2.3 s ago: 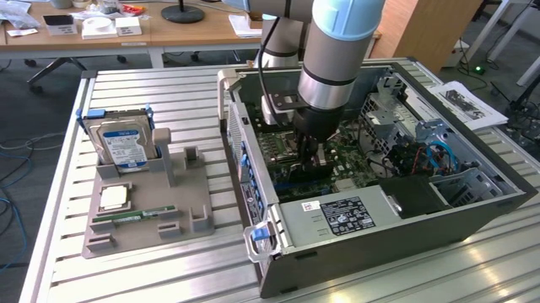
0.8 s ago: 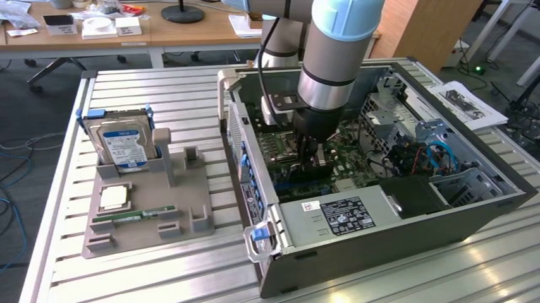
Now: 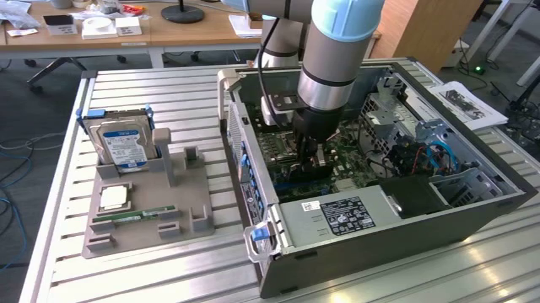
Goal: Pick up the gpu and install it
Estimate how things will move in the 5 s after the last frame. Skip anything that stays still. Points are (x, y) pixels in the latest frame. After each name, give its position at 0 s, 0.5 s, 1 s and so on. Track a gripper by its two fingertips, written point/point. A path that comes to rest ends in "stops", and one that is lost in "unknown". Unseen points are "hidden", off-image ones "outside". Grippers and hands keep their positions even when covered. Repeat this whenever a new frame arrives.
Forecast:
gripper: (299, 166)/(302, 173) (299, 166)/(302, 173) (299, 166)/(301, 173) (298, 163)/(303, 176) (299, 162)/(303, 174) (301, 155)/(305, 168) (303, 147)/(307, 160) (305, 140)/(310, 153) (306, 135)/(311, 148) stops

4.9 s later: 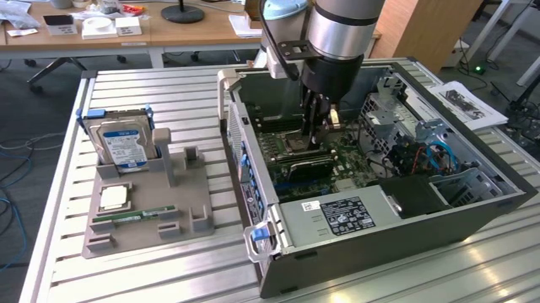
gripper: (306, 135)/(311, 148) (306, 135)/(311, 148) (306, 135)/(311, 148) (307, 138)/(310, 145) (309, 142)/(309, 142) (309, 142)/(309, 142) (308, 145)/(308, 145) (306, 148)/(306, 148) (303, 150)/(303, 151) (301, 153)/(302, 153) (300, 155)/(300, 155)

